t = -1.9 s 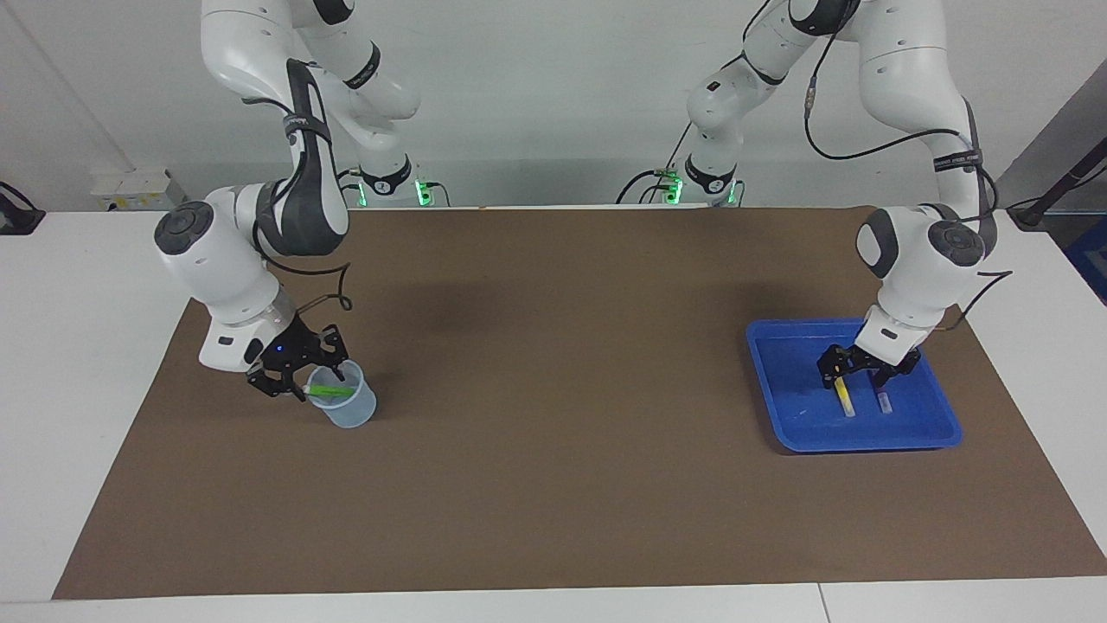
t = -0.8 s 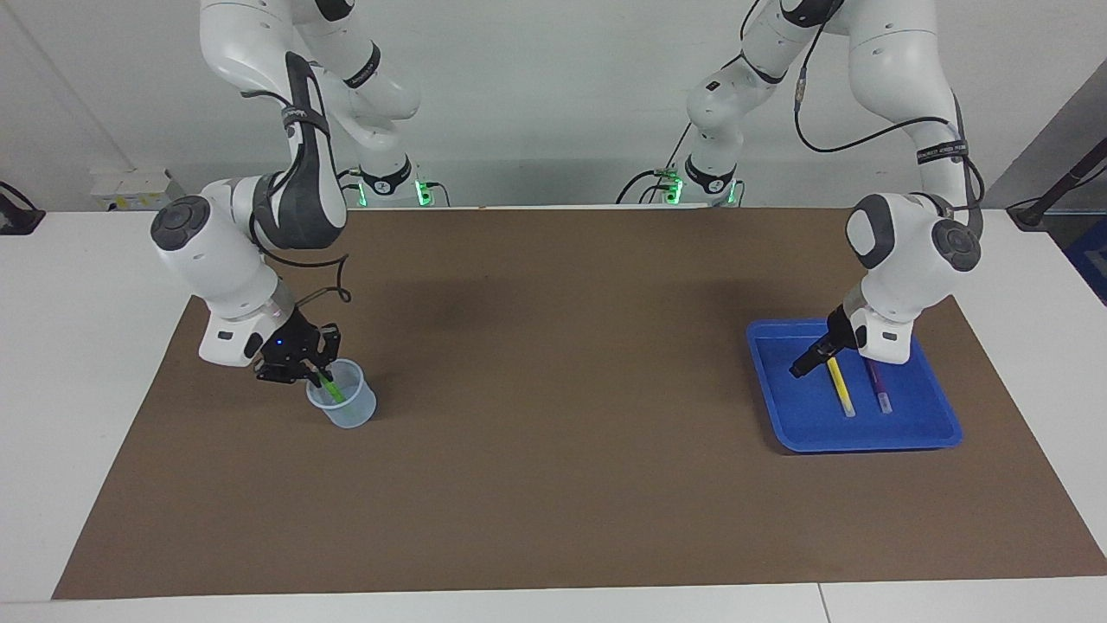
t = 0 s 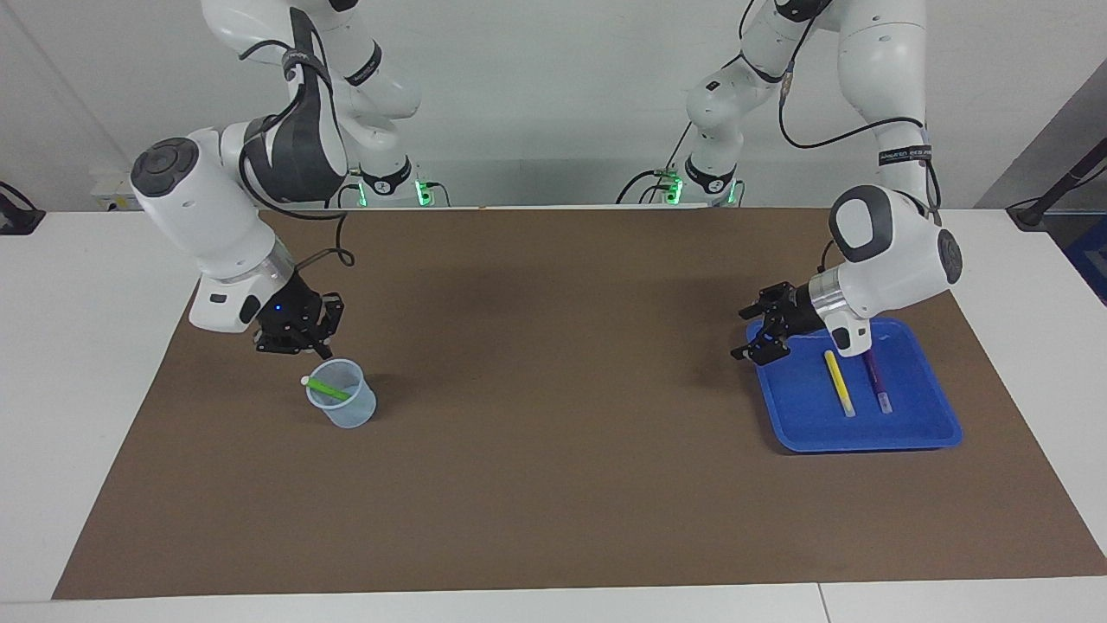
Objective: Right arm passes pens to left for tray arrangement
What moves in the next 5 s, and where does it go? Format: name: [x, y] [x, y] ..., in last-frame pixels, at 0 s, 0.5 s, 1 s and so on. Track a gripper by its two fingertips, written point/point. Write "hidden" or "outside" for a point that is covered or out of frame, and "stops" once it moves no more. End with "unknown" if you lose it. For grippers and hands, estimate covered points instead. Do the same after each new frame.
robot's right gripper: [327, 355]/[328, 355] [318, 375]/[334, 367] [294, 389]/[335, 370] [300, 389]/[338, 372] [308, 390]/[332, 378] [320, 385]/[321, 384] [303, 391]/[336, 375] [304, 388]/[332, 375] [312, 384]/[320, 381] [308, 386]/[327, 378] [307, 390]/[335, 377]

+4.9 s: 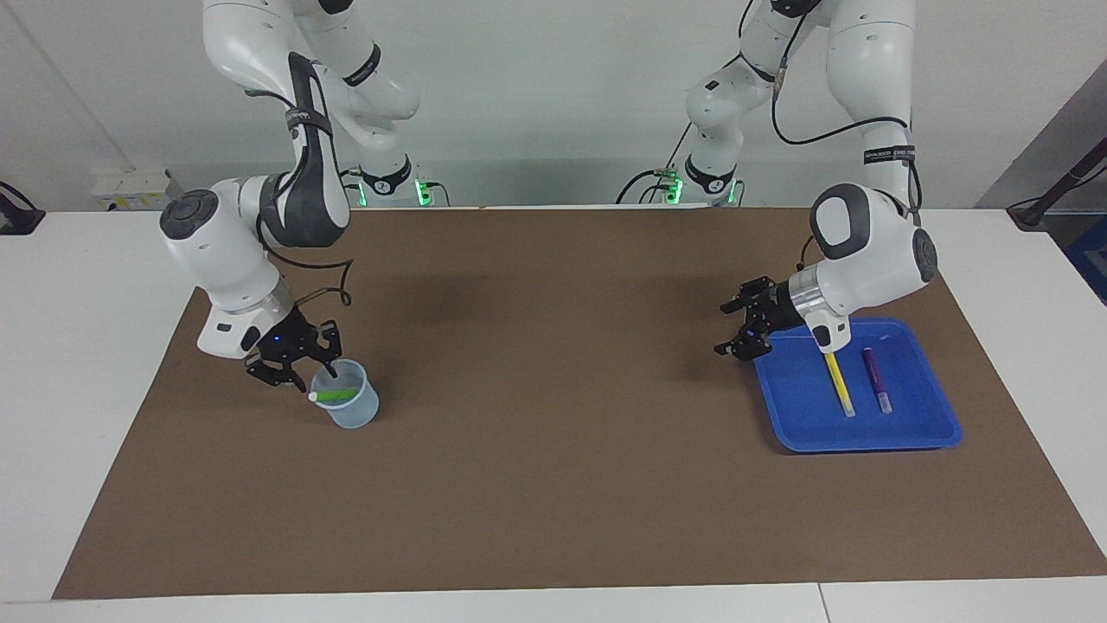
robot's right gripper: [305, 389]/[334, 376] [302, 398]/[339, 381] [307, 401]/[339, 387] [308, 401]/[341, 386] [311, 403]/[344, 388] [315, 402]/[341, 390] [307, 406]/[341, 390] [313, 410]/[340, 398] [319, 408]/[330, 403] stops

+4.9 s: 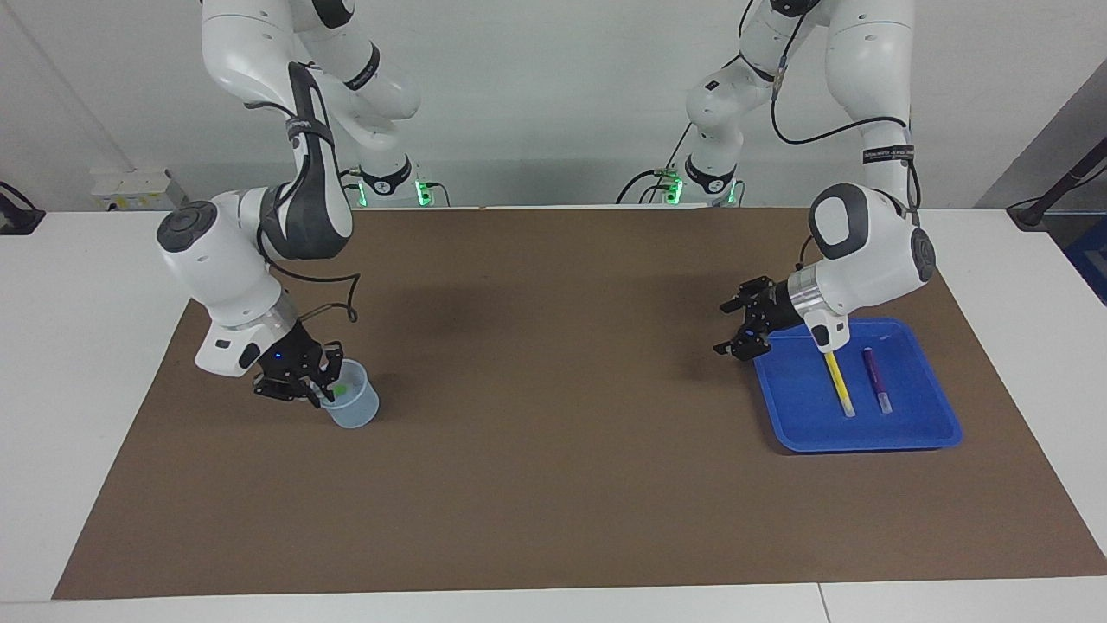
green pen: [336, 391] [331, 364] [338, 336] [388, 307] [466, 288] [535, 279] [589, 273] [612, 272] [620, 267] [630, 260] [630, 261]
robot's left gripper: [720, 352]/[724, 314] [720, 352]/[724, 314] [716, 351]/[721, 314] [712, 351]/[717, 313] [709, 351]/[707, 309] [679, 337]/[667, 288] [682, 335]/[659, 282] [698, 312]/[671, 258] [723, 309]/[699, 258] [711, 285]/[688, 234] [660, 282]/[641, 235]
robot's right gripper: [320, 405]/[330, 400] [313, 384]/[325, 378] [328, 340]/[340, 334] [394, 312]/[406, 307] [440, 298]/[452, 296] [507, 286]/[518, 285] [564, 274]/[573, 274] [567, 277]/[576, 277] [577, 273]/[586, 273] [592, 268]/[602, 268] [591, 269]/[602, 268]

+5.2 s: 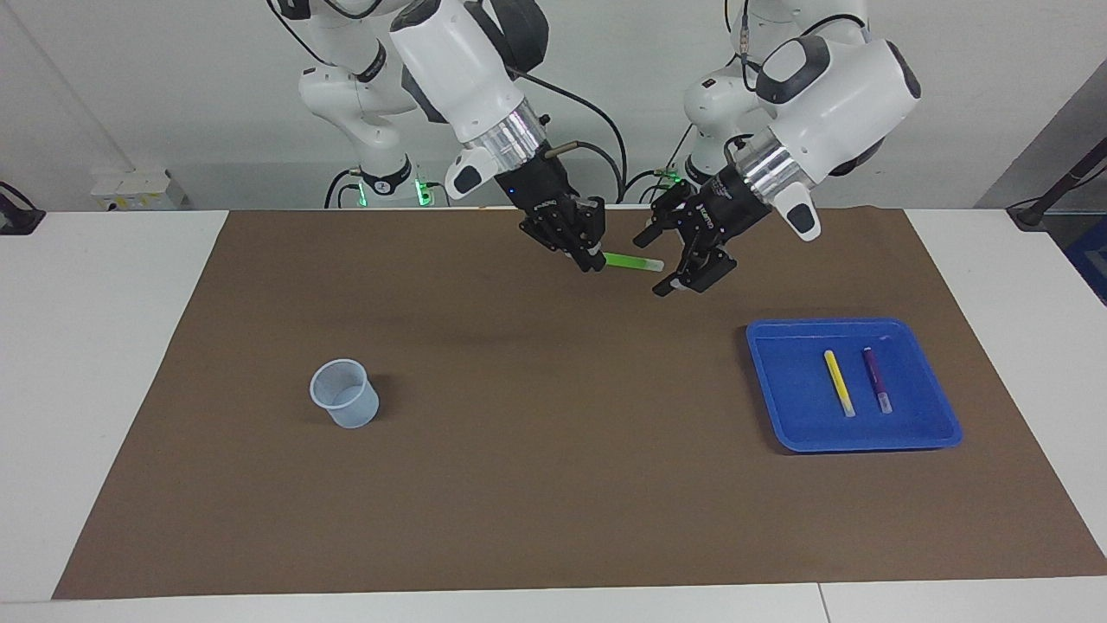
green pen: [630, 261] [628, 261] [626, 264] [629, 271] [633, 273] [643, 272] [634, 262] [660, 267] [692, 288] [742, 334] [796, 374]
robot's left gripper: [659, 292]/[639, 247] [658, 299]/[637, 258] [641, 293]/[626, 260] [632, 282]/[628, 274] [639, 287]/[636, 279] [647, 286]/[648, 280] [637, 273]/[640, 268] [648, 277]/[654, 274] [702, 296]/[710, 295] [729, 345]/[738, 344] [793, 386]/[803, 386]
robot's right gripper: [591, 269]/[601, 268] [590, 270]/[600, 269] [589, 270]/[599, 270] [589, 270]/[599, 270] [580, 273]/[600, 272] [512, 280]/[566, 271] [440, 278]/[499, 266] [367, 280]/[428, 268] [343, 265]/[406, 256] [322, 259]/[386, 248] [314, 252]/[379, 241]

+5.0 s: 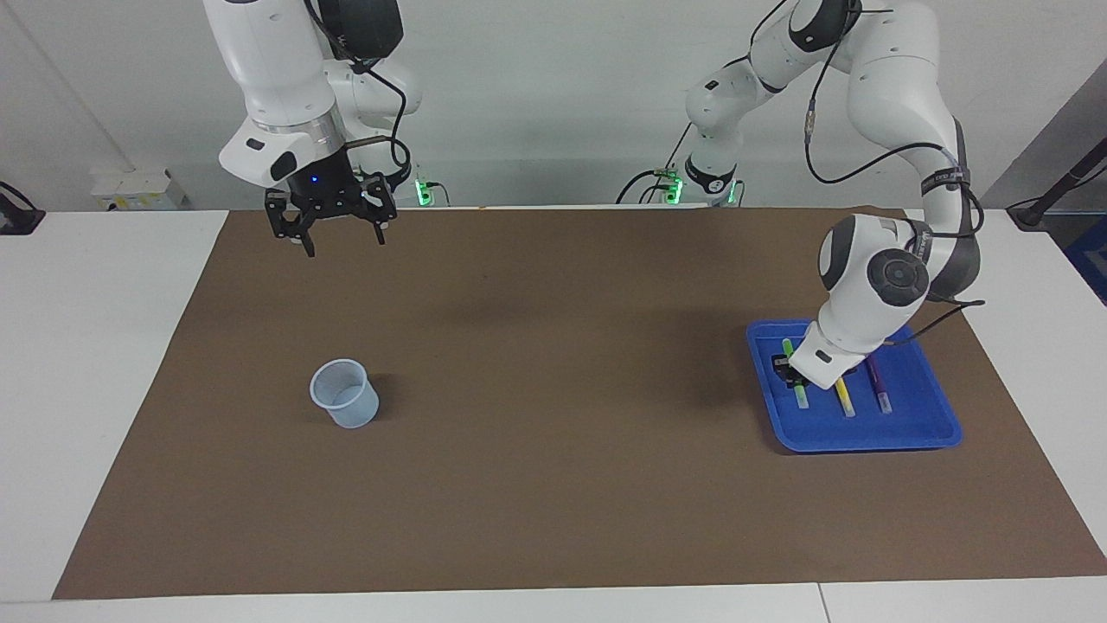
robot's left gripper: [792, 385]/[802, 385] [792, 391]/[801, 391] [788, 387]/[796, 387] [785, 387]/[797, 387] [779, 387]/[805, 387] [774, 386]/[820, 385] [788, 391]/[836, 389] [806, 386]/[858, 382] [817, 376]/[873, 371] [824, 353]/[882, 346] [844, 310]/[906, 300]
robot's right gripper: [314, 252]/[379, 241] [288, 262]/[352, 255] [289, 261]/[354, 253] [298, 259]/[362, 251] [299, 258]/[363, 249] [299, 248]/[361, 239] stops

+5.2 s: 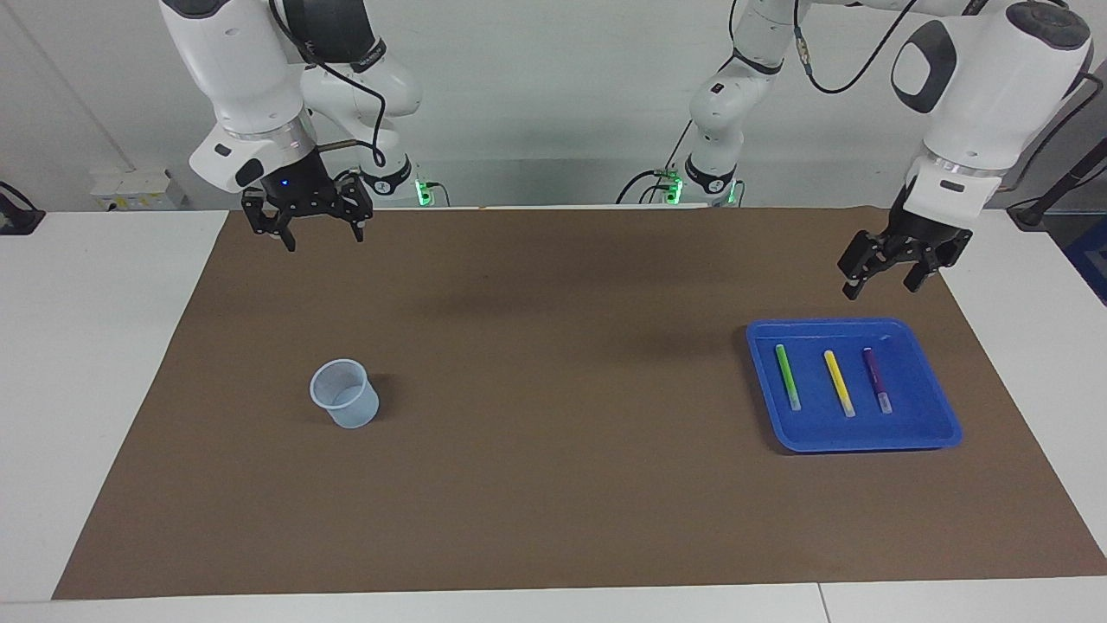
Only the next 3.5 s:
robot's left gripper: [854, 295]/[911, 287] [852, 272]/[913, 267] [873, 267]/[938, 263] [866, 253]/[930, 248] [853, 232]/[916, 227] [847, 223]/[910, 220] [843, 222]/[906, 221] unknown

